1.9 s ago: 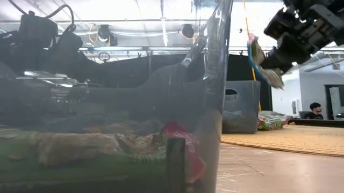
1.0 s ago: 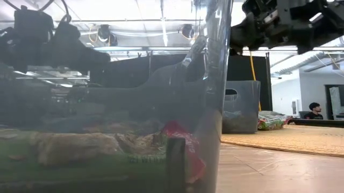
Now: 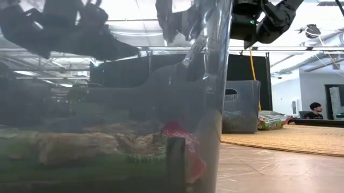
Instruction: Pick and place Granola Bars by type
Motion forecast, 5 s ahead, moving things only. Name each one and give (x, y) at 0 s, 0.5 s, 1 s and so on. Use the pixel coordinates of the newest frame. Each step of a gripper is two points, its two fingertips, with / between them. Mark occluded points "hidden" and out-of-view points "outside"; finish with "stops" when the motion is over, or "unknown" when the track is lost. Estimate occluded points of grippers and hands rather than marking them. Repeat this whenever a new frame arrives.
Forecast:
blue and green granola bar: (167, 13) (166, 13) (166, 13) (166, 13) (166, 13) (165, 13) (165, 13) (164, 13) (161, 14) (158, 14) (132, 9)
robot's left gripper: (140, 51)/(139, 50) (162, 55)/(165, 54) (167, 39)/(169, 34) (169, 30)/(171, 23) (176, 34)/(180, 29) (176, 32)/(179, 29) (178, 31)/(178, 31) (178, 30)/(178, 30) (178, 31)/(178, 31) (178, 28)/(178, 28) (164, 31)/(164, 31)
robot's right gripper: (172, 21)/(172, 21) (171, 19)/(171, 19) (171, 19)/(171, 19) (171, 16)/(171, 16) (171, 17)/(171, 17) (171, 18)/(171, 18) (171, 19)/(171, 19) (171, 19)/(171, 20) (174, 24)/(173, 28) (199, 31)/(198, 34) (222, 50)/(225, 49)

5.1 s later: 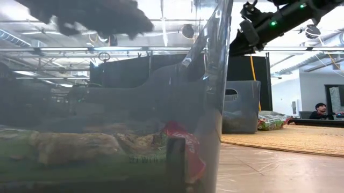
blue and green granola bar: (121, 6) hidden hidden hidden hidden (10, 75) (10, 78) (9, 79) (9, 80) (8, 82) (8, 84)
green granola bar with red ends: (97, 157) (97, 157) (97, 157) (97, 157) (96, 156) (92, 143) (92, 144) stops
robot's left gripper: (149, 25)/(148, 25) outside outside (49, 7)/outside (88, 13)/outside outside outside (133, 20)/(129, 14) (129, 45)/(126, 41) (119, 43)/(117, 39) (119, 44)/(117, 39)
robot's right gripper: (226, 49)/(230, 49) (231, 46)/(235, 48) (230, 45)/(235, 48) (230, 45)/(235, 48) (230, 45)/(235, 48) (230, 45)/(235, 48) (230, 45)/(235, 48) (232, 40)/(231, 46) (236, 40)/(233, 45) (258, 67)/(253, 69) (276, 98)/(267, 96)

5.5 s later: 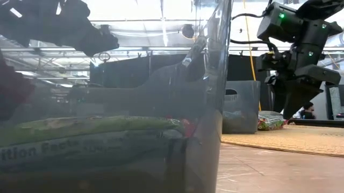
blue and green granola bar: (272, 121) (272, 121) (272, 121) (275, 120) (280, 119) (280, 112) (272, 75) (243, 15) (206, 15) (203, 22) (201, 25)
robot's left gripper: (119, 45)/(117, 40) (119, 46)/(117, 40) (119, 46)/(117, 41) (119, 46)/(117, 41) (119, 46)/(117, 41) (119, 46)/(117, 41) (119, 46)/(117, 41) (120, 40)/(118, 34) (131, 29)/(129, 26) (170, 24)/(170, 32) (189, 12)/(188, 29)
robot's right gripper: (284, 106)/(275, 104) (282, 107)/(274, 103) (283, 107)/(276, 104) (289, 113)/(283, 110) (287, 113)/(282, 111) (280, 110)/(280, 110) (267, 82)/(267, 82) (235, 27)/(235, 27) (207, 24)/(207, 24) (203, 29)/(203, 29) (203, 31)/(203, 31)

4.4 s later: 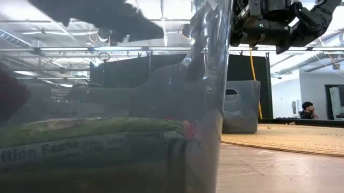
blue and green granola bar: (203, 21) (202, 25) (201, 26) (201, 26) (201, 26) (201, 26) (201, 26) (200, 25) (196, 19) (184, 9) (165, 9)
robot's left gripper: (163, 29)/(164, 33) (185, 14)/(185, 29) (199, 3)/(198, 23) (204, 1)/(204, 20) (207, 2)/(207, 19) (207, 12)/(207, 28) (209, 14)/(209, 25) (209, 16)/(209, 18) (210, 10)/(211, 11) outside outside
robot's right gripper: (203, 28)/(203, 28) (203, 31)/(203, 31) (203, 32)/(203, 32) (203, 33)/(203, 33) (203, 32)/(203, 32) (203, 31)/(203, 31) (203, 31)/(203, 31) (203, 31)/(203, 31) (203, 32)/(202, 35) (208, 41)/(204, 49) (229, 44)/(225, 51)

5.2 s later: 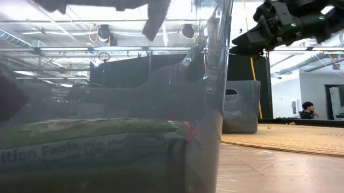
blue and green granola bar: (157, 12) (146, 14) (135, 16) (101, 13) (85, 6) hidden hidden hidden (68, 44) (94, 49) (134, 81)
robot's left gripper: outside outside outside outside outside outside outside (87, 16)/(87, 13) (100, 45)/(100, 39) (120, 15)/outside outside
robot's right gripper: (235, 40)/(232, 46) (250, 46)/(249, 50) (254, 37)/(253, 42) stops

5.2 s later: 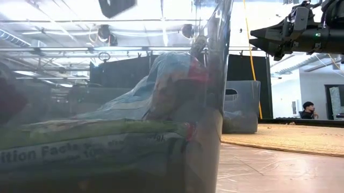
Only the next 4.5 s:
robot's left gripper: outside (121, 26)/(126, 20) (130, 55)/(133, 50) (128, 81)/(131, 76) (114, 102)/(117, 100) (106, 120)/(109, 119) (105, 120)/(110, 120) (108, 119)/(108, 119) (116, 51)/(116, 51) outside

